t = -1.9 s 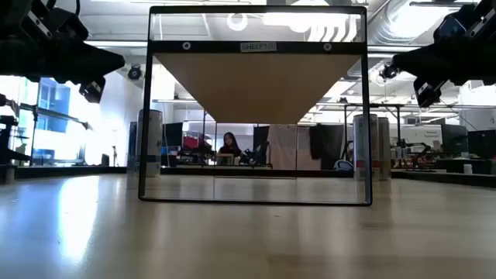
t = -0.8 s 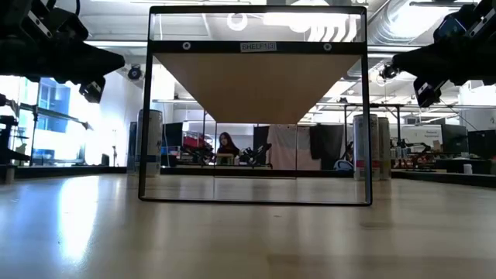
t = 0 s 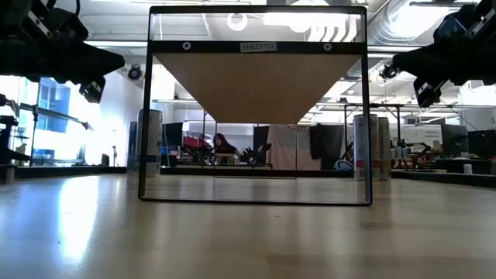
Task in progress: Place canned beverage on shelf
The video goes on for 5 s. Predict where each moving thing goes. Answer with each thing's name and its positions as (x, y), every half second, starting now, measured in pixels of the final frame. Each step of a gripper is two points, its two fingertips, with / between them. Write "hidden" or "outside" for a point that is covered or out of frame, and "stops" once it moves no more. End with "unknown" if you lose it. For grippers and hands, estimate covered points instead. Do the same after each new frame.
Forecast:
robot's right gripper: (393, 61)/(393, 61) (393, 61)/(393, 61) (393, 61)/(393, 61) (393, 61)/(393, 61) (393, 61)/(393, 61) (393, 61)/(393, 61) (393, 58)/(393, 58) (410, 7)/(410, 7) outside (356, 0)/(377, 18) outside/(368, 18)

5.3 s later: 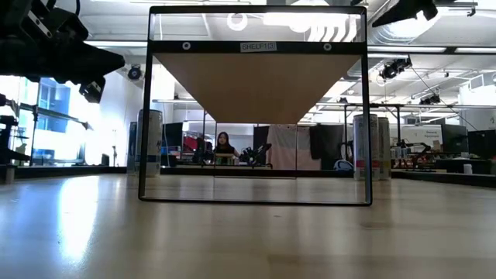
silver beverage can: (366, 147) (366, 147) (366, 147) (366, 147) (366, 147) (366, 147) (367, 147) (367, 147) (364, 141) (354, 100) (332, 45)
robot's right gripper: (350, 8)/(370, 27) (346, 45)/(371, 61) (369, 97)/(397, 97) (359, 118)/(389, 124) (349, 125)/(379, 128) (349, 128)/(380, 132) (352, 129)/(380, 133) (357, 130)/(376, 132) (349, 125)/(367, 128) (345, 76)/(357, 83) (330, 5)/(333, 18)

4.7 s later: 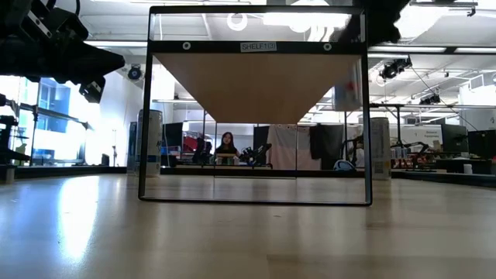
silver beverage can: (348, 76) (321, 24) hidden hidden hidden hidden hidden (236, 56) (237, 60) (238, 63) (238, 64)
robot's right gripper: (338, 43)/(346, 53) (323, 2)/(324, 17) outside outside outside outside (244, 22)/(238, 35) (239, 43)/(234, 54) (240, 45)/(237, 59) stops

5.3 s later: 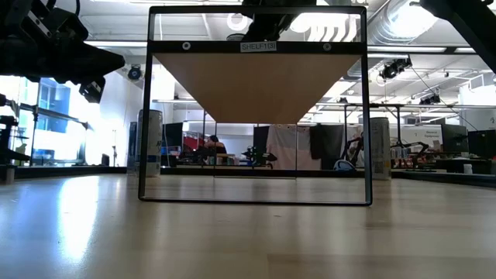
robot's right gripper: (240, 47)/(238, 59) (241, 44)/(237, 61) (242, 46)/(240, 61) (263, 43)/(258, 61) (300, 10)/(286, 42) (320, 38)/(319, 67) outside/(285, 22) (254, 20)/(283, 42) (229, 37)/(264, 49) (224, 38)/(258, 54) (222, 33)/(256, 48)

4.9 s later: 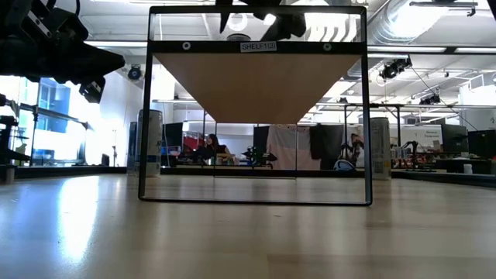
silver beverage can: (238, 64) (238, 64) (238, 64) (240, 63) (244, 63) (248, 63) (250, 60) (251, 58) (252, 61) (251, 63) hidden
robot's right gripper: (223, 32)/(257, 47) (219, 47)/(253, 59) (223, 55)/(255, 66) (230, 60)/(250, 65) (227, 62)/(246, 62) (235, 56)/(249, 63) (254, 40)/(259, 54) (238, 44)/(241, 56) (225, 59)/(230, 68) (222, 64)/(229, 74) (225, 71)/(234, 81)

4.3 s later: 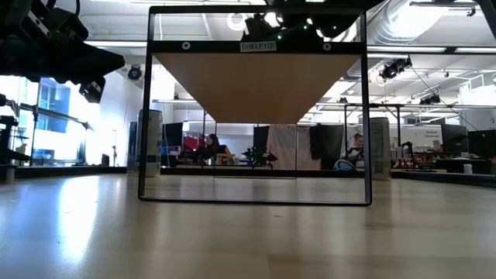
robot's left gripper: (126, 64)/(126, 64) (126, 64)/(126, 64) (126, 64)/(126, 64) (126, 64)/(126, 64) (126, 64)/(126, 64) (126, 64)/(126, 64) (126, 64)/(126, 64) (126, 64)/(126, 64) (126, 64)/(126, 64) (126, 61)/(126, 61) (133, 45)/(133, 45)
robot's right gripper: (224, 59)/(230, 70) (223, 68)/(233, 79) (225, 72)/(235, 82) (225, 72)/(235, 82) (225, 72)/(236, 83) (226, 76)/(239, 89) (259, 68)/(268, 82) (306, 24)/(303, 51) outside/(315, 15) outside outside

